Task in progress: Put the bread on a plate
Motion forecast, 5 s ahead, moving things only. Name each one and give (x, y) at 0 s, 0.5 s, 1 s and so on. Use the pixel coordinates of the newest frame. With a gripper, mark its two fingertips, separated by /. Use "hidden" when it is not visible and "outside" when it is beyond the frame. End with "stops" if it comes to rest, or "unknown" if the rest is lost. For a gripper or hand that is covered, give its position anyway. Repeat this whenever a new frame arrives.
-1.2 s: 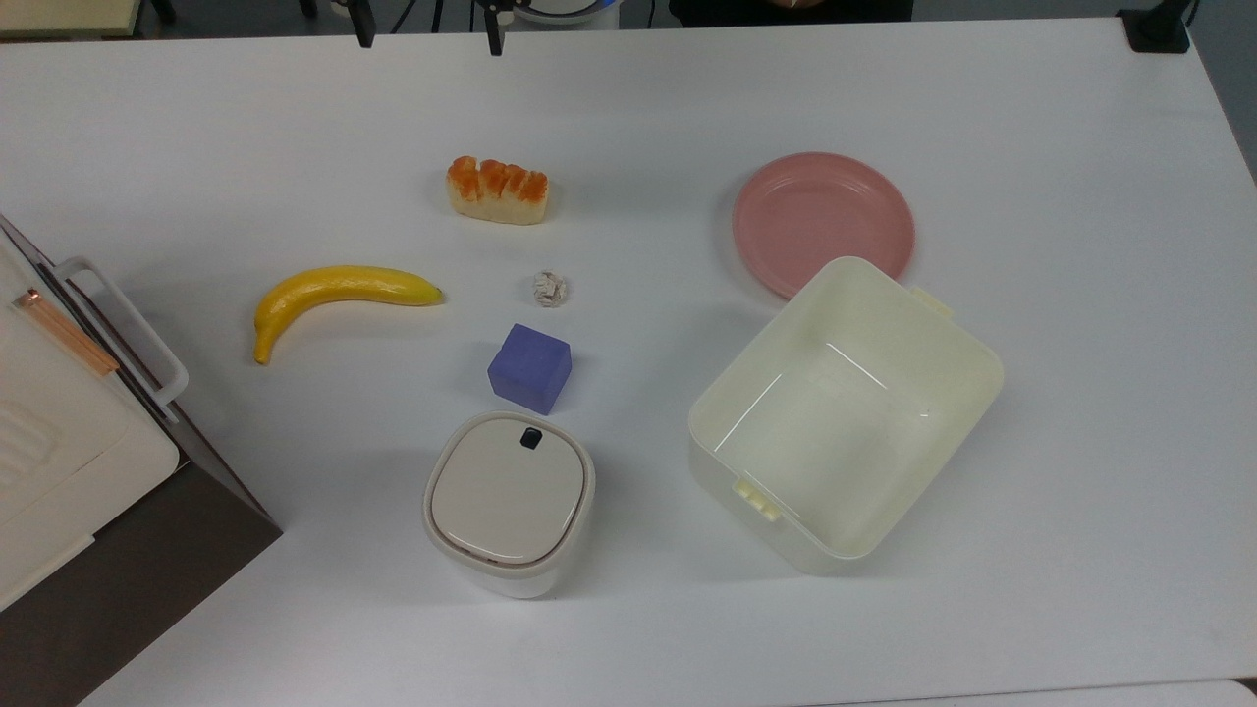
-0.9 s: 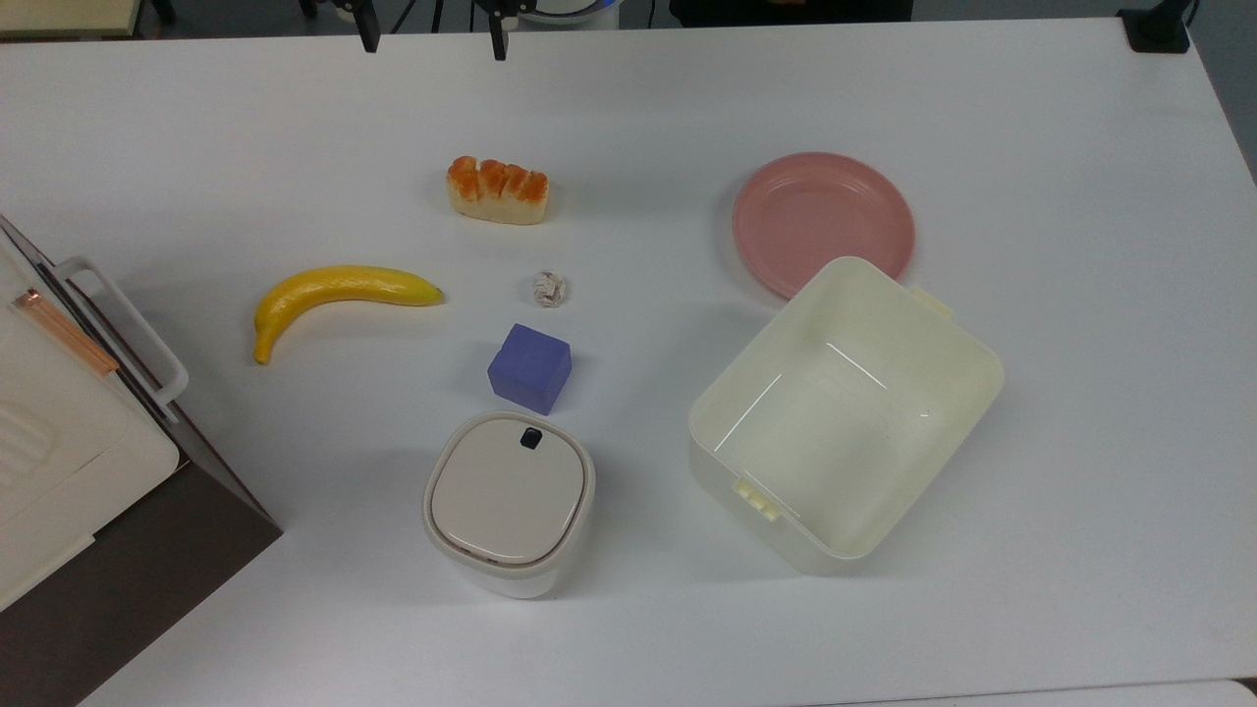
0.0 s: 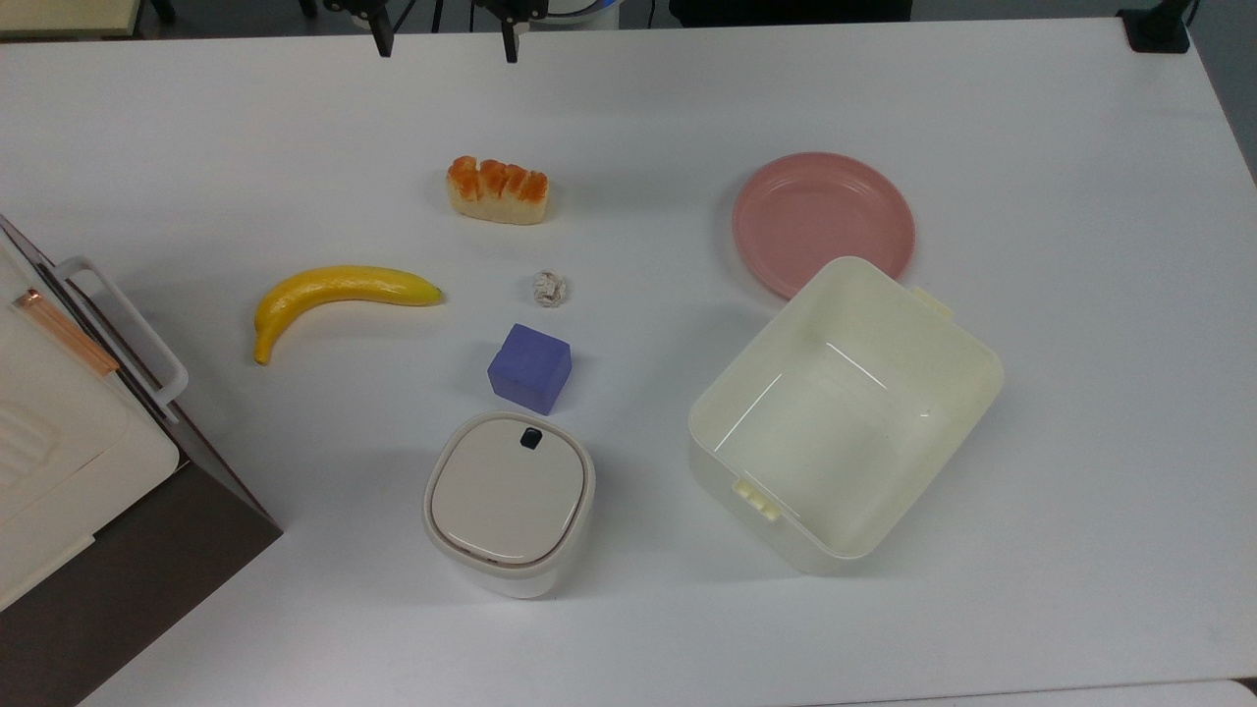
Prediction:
bread loaf: (497, 192) (497, 192) (497, 192) (497, 192) (497, 192) (497, 192) (495, 193) (496, 198) (572, 171) (686, 152) (798, 161)
gripper: (393, 44)/(507, 50) (470, 63)/(575, 59) (480, 101)/(572, 94) (444, 111)/(519, 89) (450, 149)/(503, 109) (454, 175)/(500, 130) (462, 200)/(502, 154) (474, 188)/(484, 177) (524, 165)/(530, 161) (651, 137)/(660, 137) (813, 142)/(821, 142)

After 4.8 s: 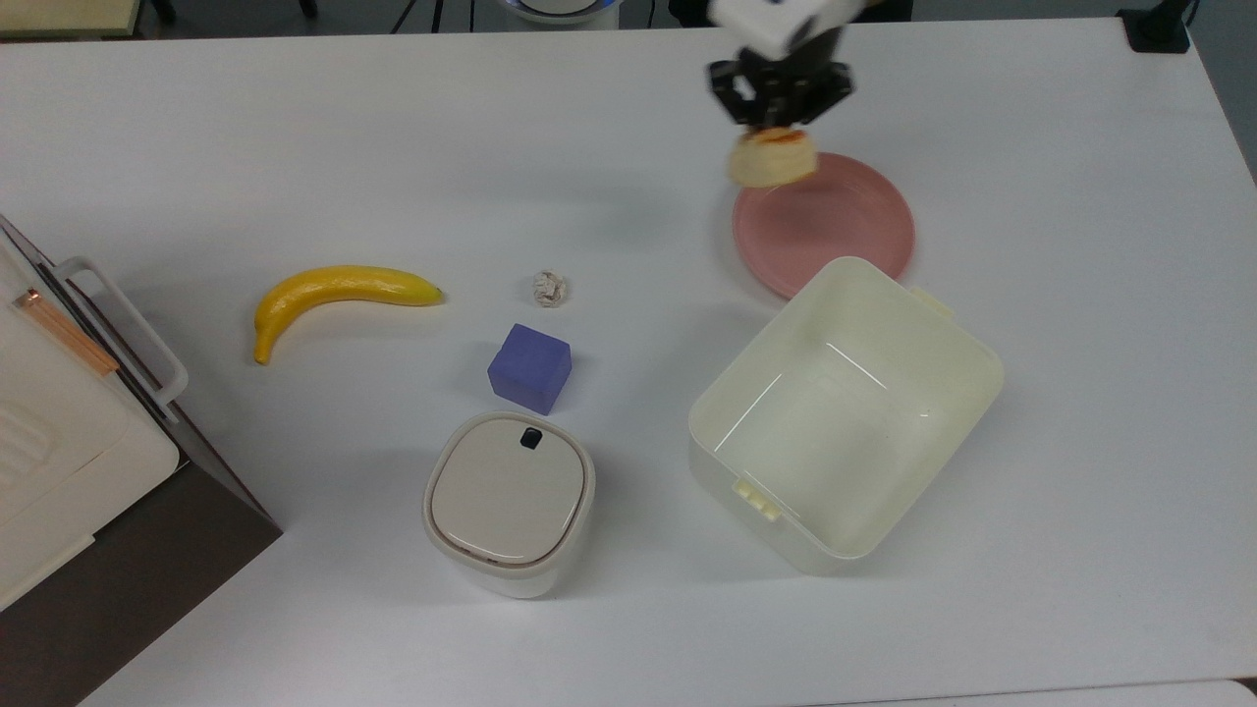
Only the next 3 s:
bread loaf: (774, 155) (842, 179) (832, 236) stops
gripper: (761, 144)/(769, 144) (825, 163)/(837, 164) (754, 159)/(832, 167) (555, 142)/(650, 151) (392, 70)/(503, 91) (375, 35)/(489, 57) (375, 32)/(489, 53)

